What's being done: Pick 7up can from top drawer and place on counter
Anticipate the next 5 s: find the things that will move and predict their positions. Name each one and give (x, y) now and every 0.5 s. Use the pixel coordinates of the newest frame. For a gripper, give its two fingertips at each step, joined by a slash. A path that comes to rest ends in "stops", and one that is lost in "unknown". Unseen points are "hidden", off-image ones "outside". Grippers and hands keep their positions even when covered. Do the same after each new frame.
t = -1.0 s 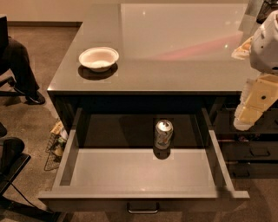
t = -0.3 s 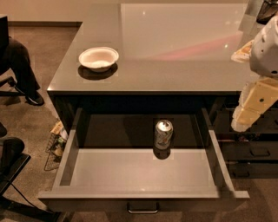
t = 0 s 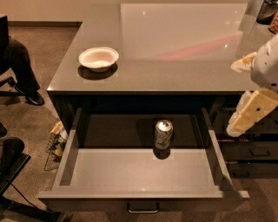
silver 7up can: (163, 134) (163, 134) (163, 134) (163, 134) (163, 134) (163, 134) (163, 134) (162, 135) (159, 136) (162, 128) (169, 108)
robot gripper with yellow fingers: (230, 134)/(232, 67) (222, 144)/(231, 83) (212, 153)/(226, 95) (205, 153)/(221, 98) (199, 153)/(215, 101) (178, 155)/(194, 112) (167, 154)/(181, 115) (158, 145)/(169, 122) (153, 140)/(162, 124) (156, 132)/(165, 114) (162, 111)/(172, 91)

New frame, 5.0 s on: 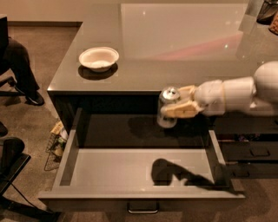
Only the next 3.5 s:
silver 7up can: (169, 108) (172, 74) (171, 62) (167, 59) (164, 57) stops
robot gripper with yellow fingers: (162, 111)/(172, 91) (165, 75)/(176, 59) (163, 63)/(175, 49) (159, 62)/(171, 50) (155, 62)/(167, 50) (153, 65)/(167, 49) (150, 68)/(167, 47) (149, 70)/(168, 46)

